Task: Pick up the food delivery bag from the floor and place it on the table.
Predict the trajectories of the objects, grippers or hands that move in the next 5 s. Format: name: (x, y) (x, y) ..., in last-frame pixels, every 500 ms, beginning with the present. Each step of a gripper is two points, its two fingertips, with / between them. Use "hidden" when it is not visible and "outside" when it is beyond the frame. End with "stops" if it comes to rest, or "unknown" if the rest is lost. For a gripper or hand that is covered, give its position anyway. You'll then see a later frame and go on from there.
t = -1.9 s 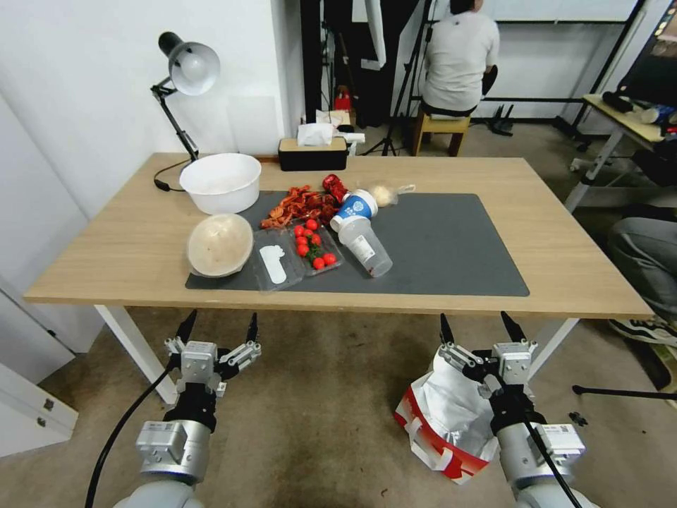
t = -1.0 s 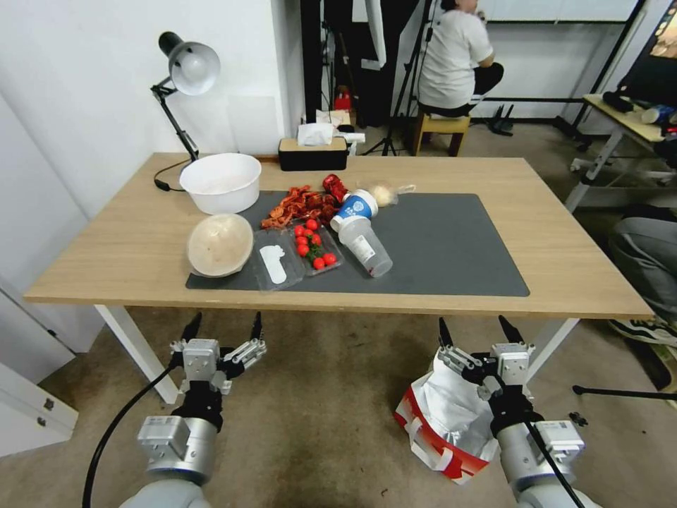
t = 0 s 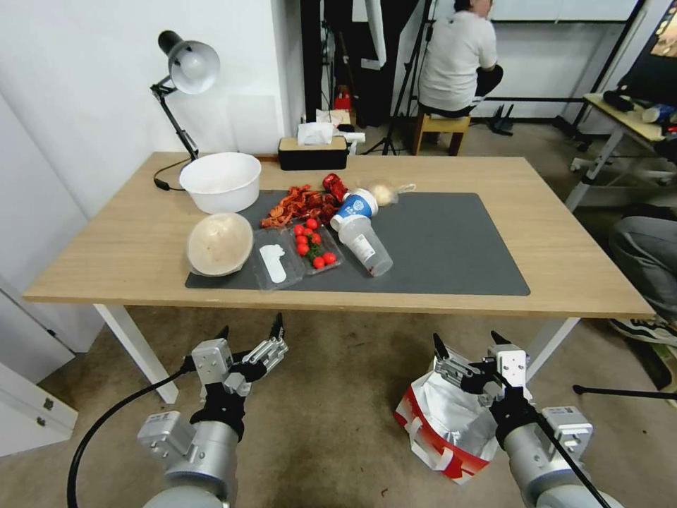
red and white delivery bag: (453, 417) (455, 413) (458, 410) (461, 408) (463, 405) (467, 402) (468, 400) (470, 398) (472, 396) (475, 393) (478, 390)

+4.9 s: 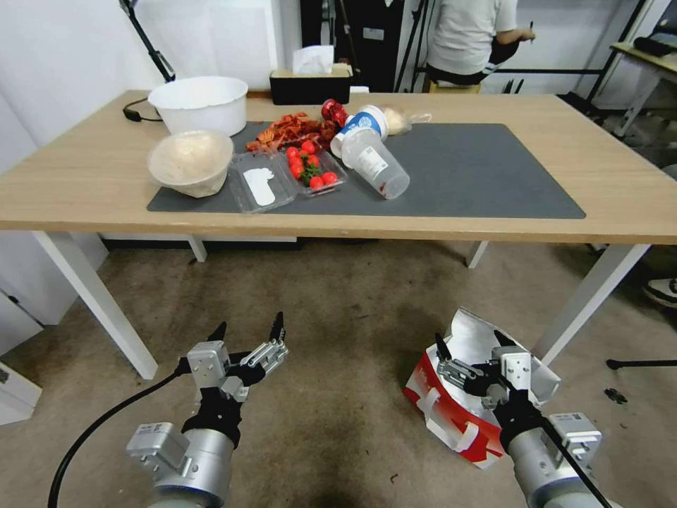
red and white delivery bag: (477, 391) (480, 387) (483, 384) (487, 381) (489, 378) (492, 375) (495, 371) (498, 366) stops
robot's left gripper: (228, 323)/(282, 313) (227, 322)/(281, 312) (226, 322)/(280, 312) (227, 324)/(281, 314) (227, 323)/(281, 314) (227, 323)/(281, 314) (227, 323)/(281, 314) (226, 323)/(279, 314) (225, 322)/(278, 314) (215, 304)/(272, 304) (218, 305)/(275, 306)
robot's right gripper: (495, 332)/(438, 335) (494, 332)/(437, 335) (495, 331)/(438, 334) (495, 332)/(438, 335) (494, 332)/(438, 335) (497, 332)/(440, 335) (499, 332)/(441, 334) (496, 332)/(439, 336) (489, 331)/(434, 336) (483, 303)/(432, 320) (514, 267)/(476, 292)

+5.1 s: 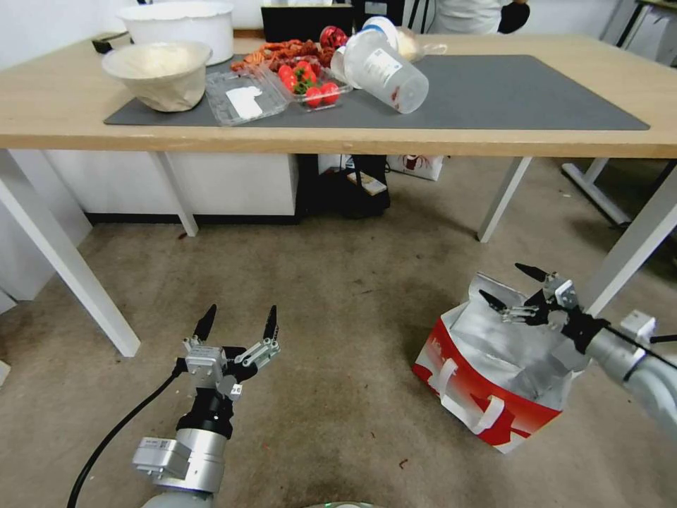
red and white delivery bag: (499, 365) (499, 365) (499, 365) (499, 365) (499, 365) (499, 366) (505, 378) (485, 386) (476, 389) (468, 390) (452, 383)
robot's left gripper: (218, 306)/(276, 307) (217, 314)/(273, 313) (214, 315)/(269, 313) (209, 316)/(265, 312) (203, 316)/(259, 312) (200, 316)/(256, 311) (199, 313)/(255, 308) (198, 311)/(254, 305) (196, 309)/(253, 301) stops
robot's right gripper: (516, 266)/(482, 292) (506, 260)/(481, 289) (493, 263)/(475, 295) (488, 276)/(473, 306) (478, 288)/(470, 303) (474, 295)/(474, 295) (468, 293)/(468, 293) (450, 294)/(450, 294) (437, 295)/(437, 295) (429, 286)/(429, 286) (418, 276)/(418, 276)

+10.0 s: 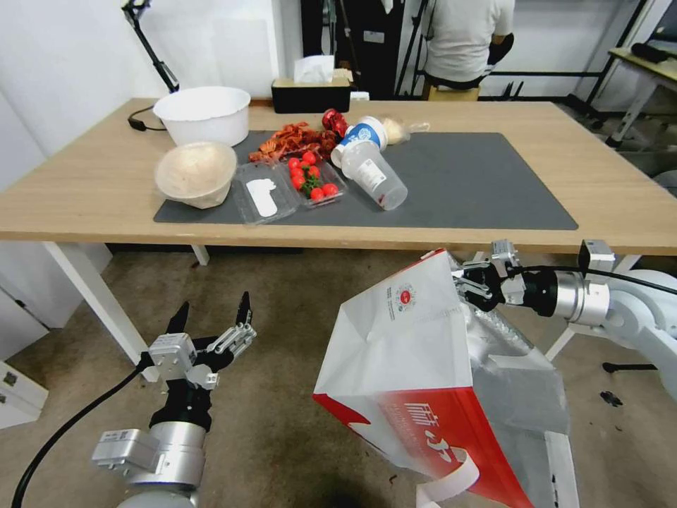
red and white delivery bag: (451, 386) (454, 389) (453, 393) (453, 397) (453, 399) (453, 400) (454, 401) (455, 401) (457, 402) (461, 404) (465, 403)
robot's right gripper: (417, 276)/(417, 276) (418, 278)/(418, 278) (417, 281)/(417, 281) (415, 285)/(415, 286) (415, 288)/(415, 288) (414, 290)/(414, 290) (415, 290)/(415, 290) (415, 290)/(415, 290) (416, 290)/(416, 290) (420, 291)/(420, 291) (428, 286)/(428, 287)

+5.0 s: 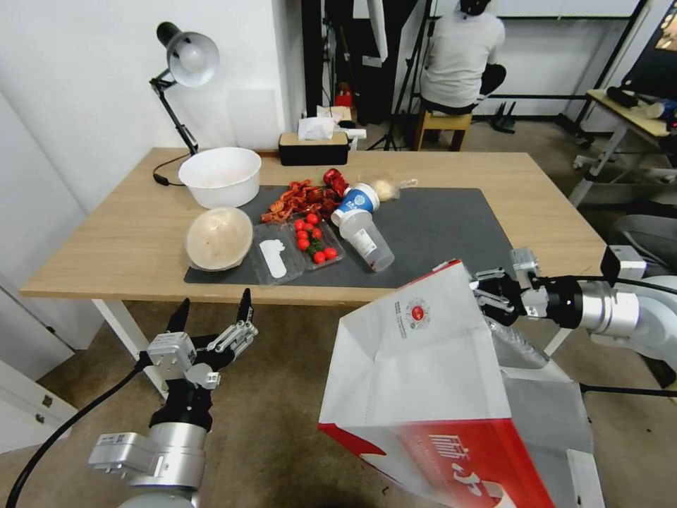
red and white delivery bag: (465, 405) (458, 363) (451, 286) (471, 201) (494, 181) (517, 176) (522, 178) (517, 185) (511, 191) (506, 194) (501, 194)
robot's right gripper: (427, 289)/(427, 290) (439, 240)/(439, 240) (469, 153)/(469, 153) (529, 50)/(529, 50) (598, 56)/(598, 56) (611, 94)/(611, 94) (591, 117)/(591, 117) (588, 133)/(587, 133) (578, 134)/(578, 134) (587, 131)/(566, 119) (598, 131)/(556, 109)

